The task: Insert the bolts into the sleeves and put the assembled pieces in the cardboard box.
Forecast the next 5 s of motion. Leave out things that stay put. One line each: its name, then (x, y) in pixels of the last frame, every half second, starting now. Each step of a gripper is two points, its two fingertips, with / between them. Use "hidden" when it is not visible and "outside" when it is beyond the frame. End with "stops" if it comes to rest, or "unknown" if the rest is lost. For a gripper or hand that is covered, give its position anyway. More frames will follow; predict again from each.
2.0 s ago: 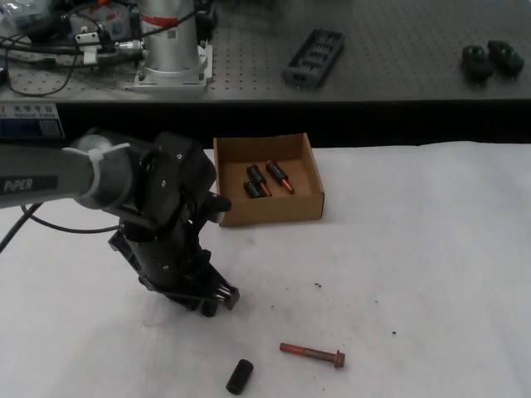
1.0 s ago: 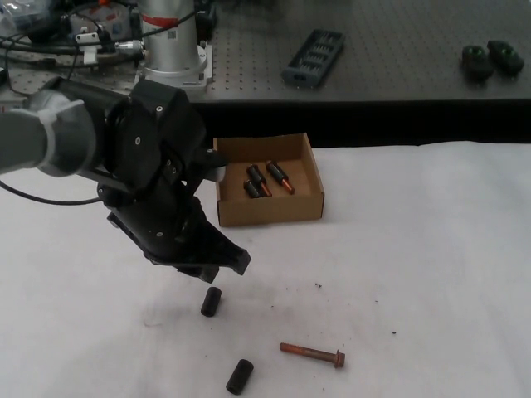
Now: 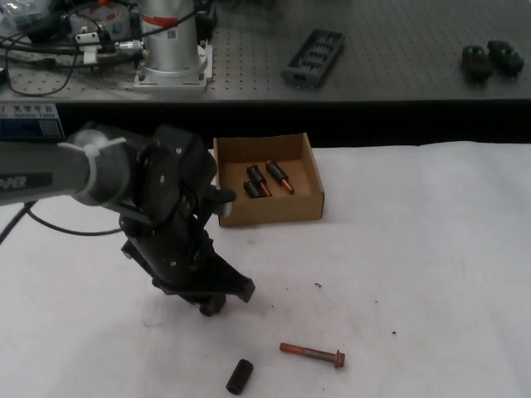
black sleeve: (211, 302) (211, 302) (213, 306) (215, 310) hidden hidden hidden (245, 181) (252, 198) (264, 228) (270, 232)
rusty bolt: hidden hidden hidden hidden hidden (517, 177) (458, 150) (398, 123) (355, 124) (323, 145) (299, 159)
robot's left gripper: (201, 290)/(220, 297) (206, 305)/(225, 311) (210, 309)/(221, 313) (211, 316)/(223, 321) (217, 198)/(230, 203) (219, 110)/(233, 116) (238, 125)/(251, 132) (231, 168)/(243, 176) (260, 221)/(271, 230) (264, 242)/(274, 252) (266, 238)/(276, 247)
robot's right gripper: outside outside outside outside outside outside (458, 45)/(464, 43) (396, 96)/(400, 94) (366, 100)/(369, 97) (325, 127)/(327, 124) (296, 148)/(298, 144)

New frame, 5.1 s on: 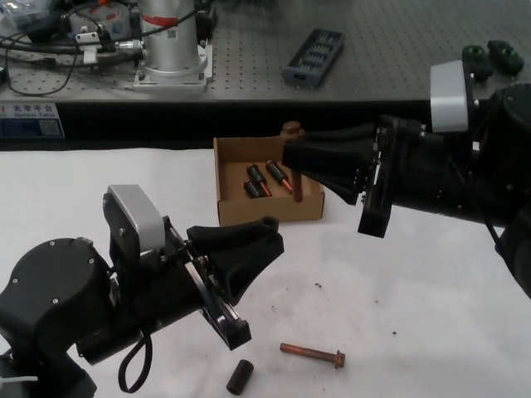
black sleeve: (270, 232) (275, 235) (280, 238) (280, 239) (280, 239) (276, 234) (272, 228) (271, 225) (271, 229) stops
rusty bolt: (295, 161) (286, 171) (278, 182) (276, 189) (275, 195) (274, 194) (273, 193) (272, 196) (271, 205) (270, 220) (268, 233)
robot's left gripper: (267, 238)/(277, 248) (273, 240)/(282, 251) (278, 246)/(287, 257) (280, 250)/(288, 260) (280, 247)/(288, 258) (279, 242)/(287, 253) (269, 228)/(277, 238) (270, 230)/(278, 239) (272, 234)/(279, 244) (273, 236)/(280, 246) (269, 234)/(276, 244)
robot's right gripper: (295, 148)/(297, 145) (282, 159)/(283, 156) (278, 168)/(279, 165) (276, 177)/(277, 173) (273, 183)/(274, 180) (273, 182)/(274, 179) (272, 182)/(273, 179) (272, 184)/(273, 181) (271, 192)/(272, 189) (269, 201)/(271, 194) (268, 207)/(272, 191)

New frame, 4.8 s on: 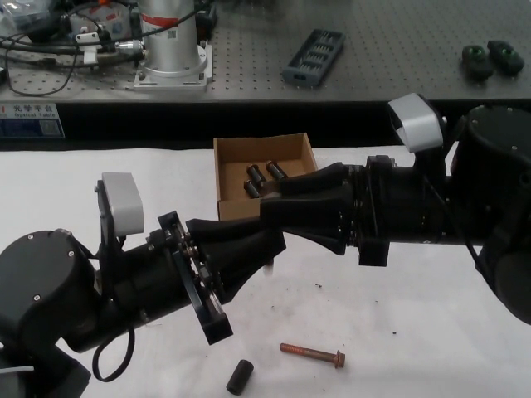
black sleeve: (270, 231) (268, 230) (271, 217) (268, 156) (256, 95) hidden hidden (268, 183) (272, 186) hidden hidden
rusty bolt: (269, 231) (268, 237) (271, 227) (267, 164) (254, 99) hidden (260, 171) (266, 184) (267, 187) hidden hidden
robot's left gripper: (273, 235)/(280, 245) (269, 235)/(276, 244) (263, 223)/(271, 230) (282, 168)/(292, 166) (265, 74)/(278, 73) (265, 128)/(276, 130) (260, 157)/(271, 158) (252, 170)/(273, 174) (245, 118)/(263, 122) (213, 204)/(214, 205) (210, 249)/(211, 249)
robot's right gripper: (269, 204)/(271, 193) (271, 202)/(275, 182) (365, 134)/(350, 116) (495, 288)/(451, 239) (506, 391)/(465, 330) (448, 356)/(443, 319) (446, 357)/(441, 320) (441, 362)/(438, 325) (430, 345)/(441, 318) (437, 329)/(442, 321) (439, 326)/(440, 323)

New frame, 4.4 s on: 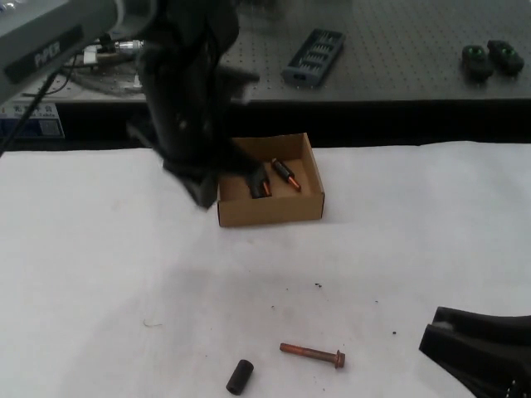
rusty bolt: (314, 354) (314, 354) (314, 354) (314, 354) (314, 354) (314, 354) (314, 354) (314, 354) (314, 360) (316, 366) (304, 322)
robot's left gripper: (218, 183)/(219, 183) (210, 238)/(211, 239) (225, 317)/(226, 317) (258, 308)/(264, 322) (268, 294)/(273, 313) (284, 311)/(289, 331) (305, 335)/(307, 361) (323, 347)/(324, 374) (330, 359)/(332, 385) (333, 373)/(333, 381) (334, 357)/(335, 365)
robot's right gripper: (433, 335)/(443, 319) (439, 326)/(440, 323) (442, 317)/(444, 316) (441, 322)/(443, 320) (437, 340)/(438, 339) (437, 341)/(439, 340) (438, 341)/(440, 340) (438, 343)/(440, 342) (437, 349)/(439, 348) stops

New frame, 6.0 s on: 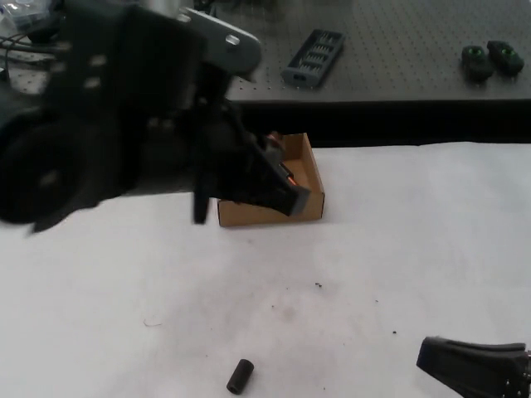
rusty bolt: (258, 167) (173, 209) (128, 267) (116, 297) (111, 299) (109, 301) (90, 297) (77, 295) (78, 297) (77, 298) (68, 293)
robot's left gripper: (276, 172)/(283, 177) (157, 184)/(167, 187) (120, 250)/(128, 253) (112, 283)/(121, 287) (109, 281)/(118, 285) (108, 282)/(117, 286) (83, 278)/(93, 282) (74, 280)/(83, 284) (75, 283)/(84, 287) (75, 283)/(84, 287) (65, 280)/(75, 283)
robot's right gripper: (430, 349)/(431, 348) (431, 322)/(433, 322) (344, 351)/(348, 351) (311, 343)/(325, 327) (298, 338)/(292, 311) (278, 347)/(260, 324) (262, 365)/(241, 343) (257, 368)/(235, 347) (253, 371)/(231, 352) (245, 364)/(238, 357) (250, 324)/(246, 315)

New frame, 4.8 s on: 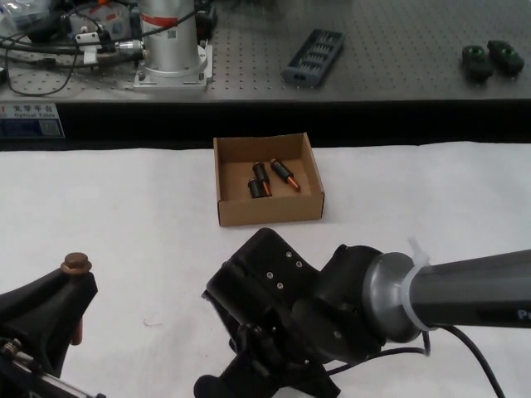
rusty bolt: (76, 298) (70, 278) (82, 243) (149, 203) (251, 201) (279, 181) (295, 184) (312, 194) (321, 207) (325, 221) (327, 233)
black sleeve: hidden hidden hidden (318, 247) (342, 233) (334, 241) (327, 247) (323, 252) (322, 254) (321, 260) (321, 265)
robot's left gripper: (75, 283)/(84, 287) (60, 262)/(70, 265) (81, 243)/(90, 249) (130, 187)/(139, 195) (265, 195)/(272, 201) (281, 172)/(288, 178) (317, 191)/(323, 197) (319, 190)/(324, 196) (326, 198)/(331, 205) (332, 212)/(336, 218) (335, 231)/(339, 237)
robot's right gripper: (256, 349)/(249, 342) (241, 279)/(241, 267) (292, 285)/(296, 274) (320, 252)/(329, 243) (347, 238)/(354, 231) (329, 256)/(335, 248) (321, 263)/(327, 255) (319, 266)/(325, 258) (319, 267)/(325, 258) (318, 271)/(323, 263) (318, 278)/(324, 270)

